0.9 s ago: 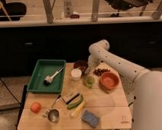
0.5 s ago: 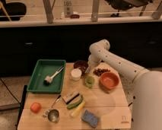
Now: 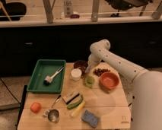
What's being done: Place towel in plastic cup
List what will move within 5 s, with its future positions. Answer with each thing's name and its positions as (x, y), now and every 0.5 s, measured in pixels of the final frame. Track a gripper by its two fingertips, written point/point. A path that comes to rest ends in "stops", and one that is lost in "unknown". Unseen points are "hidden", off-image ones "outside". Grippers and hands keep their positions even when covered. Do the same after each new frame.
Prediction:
light blue towel: (89, 69) (89, 69) (88, 70) (87, 73) (88, 76) (89, 78) stops
robot's right gripper: (90, 70)/(90, 69) (91, 70)/(90, 69) (89, 70)/(88, 70) (88, 74)/(87, 73) (88, 77)/(87, 77) (90, 79)/(88, 78) (92, 80)/(86, 77) (96, 82)/(82, 74) (96, 83)/(83, 74) (97, 82)/(83, 74) (97, 81)/(83, 73)

